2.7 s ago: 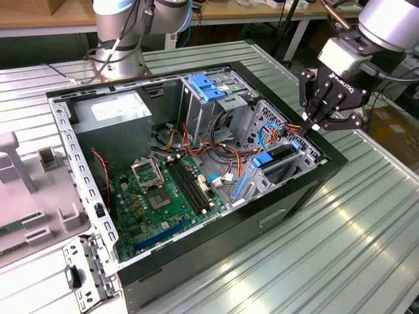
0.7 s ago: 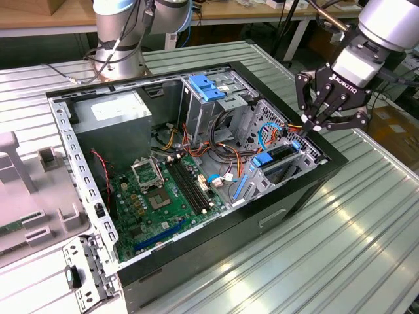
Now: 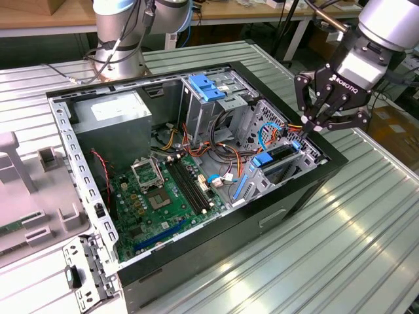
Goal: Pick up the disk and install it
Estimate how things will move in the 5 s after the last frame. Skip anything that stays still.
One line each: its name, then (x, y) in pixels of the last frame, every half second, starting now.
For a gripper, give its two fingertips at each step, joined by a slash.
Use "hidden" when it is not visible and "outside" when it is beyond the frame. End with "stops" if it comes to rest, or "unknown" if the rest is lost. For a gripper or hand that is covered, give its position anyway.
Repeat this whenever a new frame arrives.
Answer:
gripper: (304, 133)/(304, 133) (304, 134)/(304, 134) (304, 134)/(304, 134) (304, 135)/(304, 135) (304, 136)/(304, 136) (304, 136)/(304, 136) (302, 136)/(306, 137) (297, 134)/(311, 138) (302, 133)/(315, 137) (307, 133)/(320, 136) (310, 132)/(323, 136)

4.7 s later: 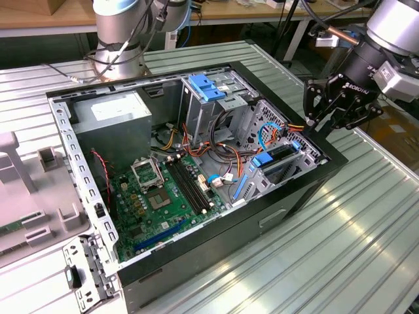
gripper: (308, 132)/(321, 136) (310, 132)/(323, 136) (309, 131)/(321, 135) (306, 129)/(319, 133) (306, 128)/(319, 132) (306, 127)/(318, 131) (306, 127)/(319, 131) (309, 127)/(317, 130) (311, 128)/(315, 129) (311, 128)/(315, 129) (309, 125)/(313, 126)

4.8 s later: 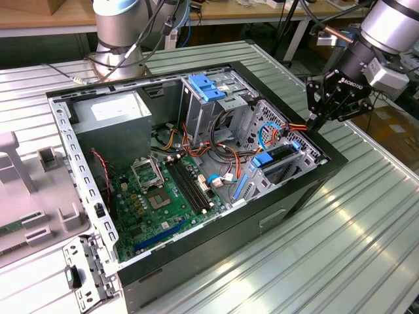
black power cable connector: (311, 130) (308, 130) (306, 130) (302, 131) (292, 136) (280, 143) stops
gripper: (310, 126)/(314, 127) (307, 124)/(310, 125) (305, 126)/(308, 127) (302, 128)/(305, 129) (297, 130)/(301, 132) (281, 141)/(284, 142) stops

